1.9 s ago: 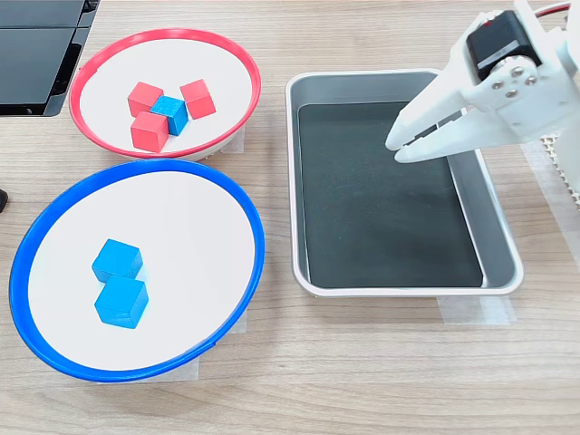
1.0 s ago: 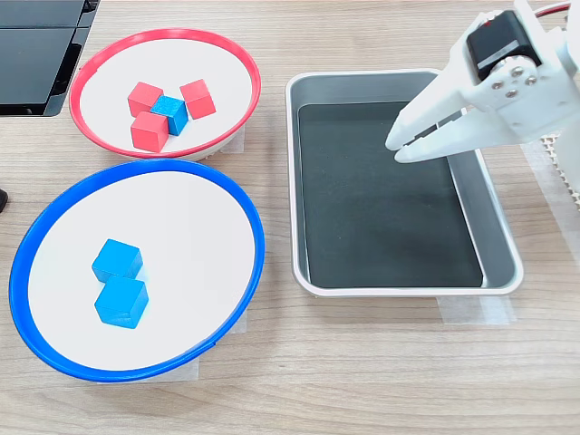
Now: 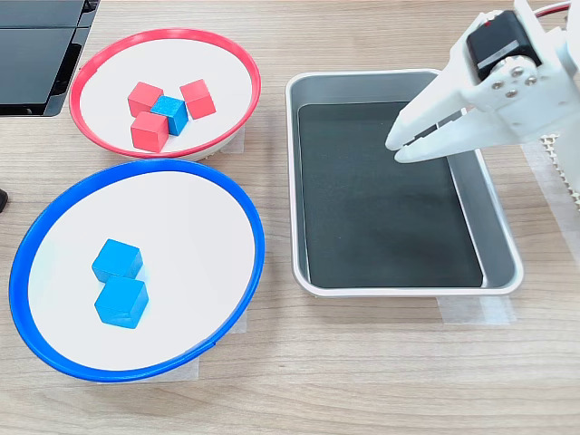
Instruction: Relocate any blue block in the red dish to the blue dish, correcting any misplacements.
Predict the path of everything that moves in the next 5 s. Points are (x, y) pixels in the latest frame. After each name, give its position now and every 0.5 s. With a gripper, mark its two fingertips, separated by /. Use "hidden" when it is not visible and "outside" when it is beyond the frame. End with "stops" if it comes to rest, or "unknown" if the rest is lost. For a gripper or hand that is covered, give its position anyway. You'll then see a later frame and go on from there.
blue cube: (169, 115) (169, 115) (169, 115) (169, 115) (169, 115) (169, 115) (169, 115) (169, 115) (169, 115) (166, 114) (160, 98)
red cube: (145, 100) (145, 100) (145, 100) (145, 100) (145, 100) (145, 100) (145, 100) (146, 99) (151, 94) (154, 89) (158, 89)
gripper: (402, 164)/(402, 163) (403, 164)/(402, 164) (327, 58)/(327, 58) (209, 85)/(208, 85) (188, 101)/(184, 100) (184, 110)/(160, 99) (185, 119)/(161, 108) (181, 130)/(156, 119) (187, 127)/(163, 116) (181, 123)/(159, 112) (173, 125)/(172, 124)

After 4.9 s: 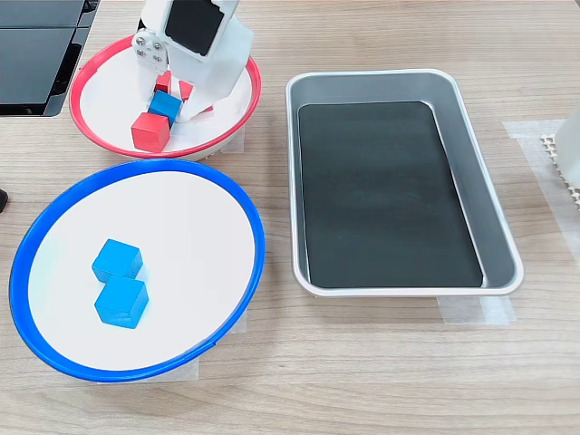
blue cube: (164, 109) (142, 57) (159, 96) (165, 150) (171, 203) (178, 256) stops
red cube: (157, 86) (162, 100) hidden hidden hidden (162, 100) hidden (162, 100) stops
gripper: (174, 124)/(173, 123) (148, 70)/(147, 69) (166, 105)/(164, 104) (172, 201)/(171, 201) (206, 254)/(205, 254) (203, 257)/(166, 254) (163, 175)/(126, 165) (265, 70)/(264, 69) (385, 161)/(385, 160) stops

